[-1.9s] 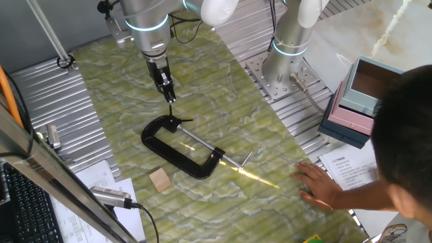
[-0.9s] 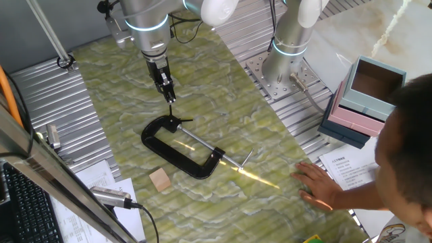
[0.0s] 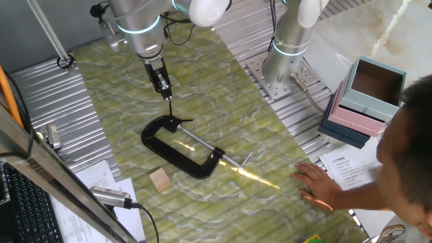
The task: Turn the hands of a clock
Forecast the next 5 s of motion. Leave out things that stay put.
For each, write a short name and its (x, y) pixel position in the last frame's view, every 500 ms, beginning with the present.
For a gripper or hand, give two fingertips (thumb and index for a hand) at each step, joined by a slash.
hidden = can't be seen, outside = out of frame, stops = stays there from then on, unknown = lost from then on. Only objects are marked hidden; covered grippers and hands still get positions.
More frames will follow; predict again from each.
gripper: (170, 101)/(157, 80) (166, 96)/(162, 89) (164, 93)/(164, 93) (164, 93)/(164, 93) (161, 94)/(161, 94) (158, 98)/(158, 98) (160, 104)/(160, 104) (160, 104)/(160, 104) stops

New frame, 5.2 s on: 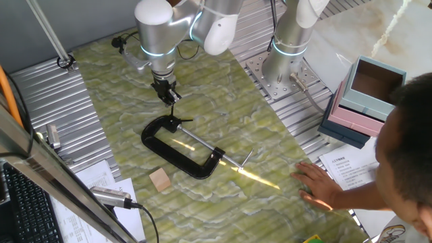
long black clock hand: (172, 111) (174, 111) (176, 111) (177, 112) (178, 112) (182, 114) (185, 118) (185, 121) (185, 124) (185, 123) (184, 119)
human hand on the left: (300, 192)/(291, 175) (300, 192)/(291, 175) (300, 192)/(291, 175) (300, 192)/(291, 175) (300, 192)/(291, 175) (300, 192)/(291, 175) (300, 192)/(291, 175) (301, 193)/(291, 175) (294, 186)/(284, 167) (250, 143)/(245, 133) (201, 121)/(200, 115)
gripper: (167, 105)/(167, 105) (168, 104)/(168, 104) (172, 105)/(172, 105) (175, 105)/(175, 105) (176, 107)/(176, 107) (179, 111)/(179, 111) (180, 114)/(180, 114) (182, 117)/(182, 117) (182, 118)/(182, 118) (182, 116)/(182, 116) (178, 104)/(178, 104)

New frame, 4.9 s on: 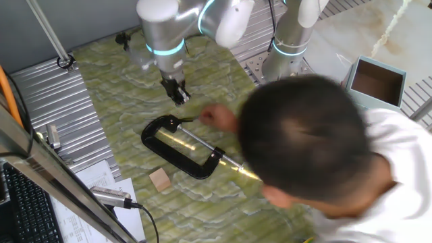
long black clock hand: (185, 120) (178, 117) (171, 113) (167, 111) stops
human hand on the left: (201, 121)/(200, 115) outside outside outside outside outside (310, 200)/(301, 188) stops
gripper: (178, 103)/(178, 103) (170, 91)/(170, 91) (162, 90)/(162, 90) (161, 91)/(161, 91) (159, 92)/(159, 92) (156, 97)/(156, 97) (156, 100)/(156, 100) (155, 103)/(155, 103) (158, 104)/(158, 104) (160, 105)/(160, 105) (161, 106)/(161, 106)

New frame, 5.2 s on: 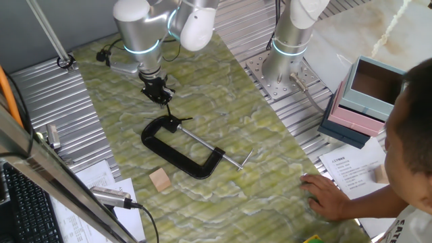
long black clock hand: (169, 111) (170, 111) (172, 111) (174, 111) (177, 111) (179, 112) (181, 114) (184, 116) (185, 120) (185, 123) (185, 124)
human hand on the right: outside outside outside outside outside outside outside (332, 226)/(313, 218) (416, 225)/(402, 228) (414, 224)/(402, 230) (412, 225)/(398, 232)
gripper: (162, 106)/(162, 106) (164, 106)/(164, 106) (168, 105)/(168, 105) (171, 105)/(171, 105) (174, 107)/(174, 107) (176, 109)/(176, 109) (179, 109)/(179, 109) (180, 111)/(180, 111) (182, 116)/(182, 116) stops

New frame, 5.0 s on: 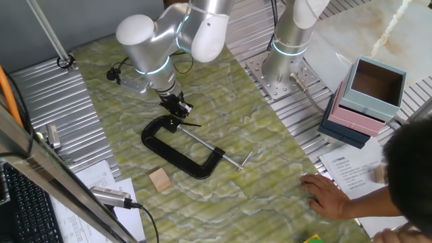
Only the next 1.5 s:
gripper: (183, 118)/(183, 118) (182, 114)/(182, 114) (173, 107)/(173, 107) (153, 95)/(153, 95)

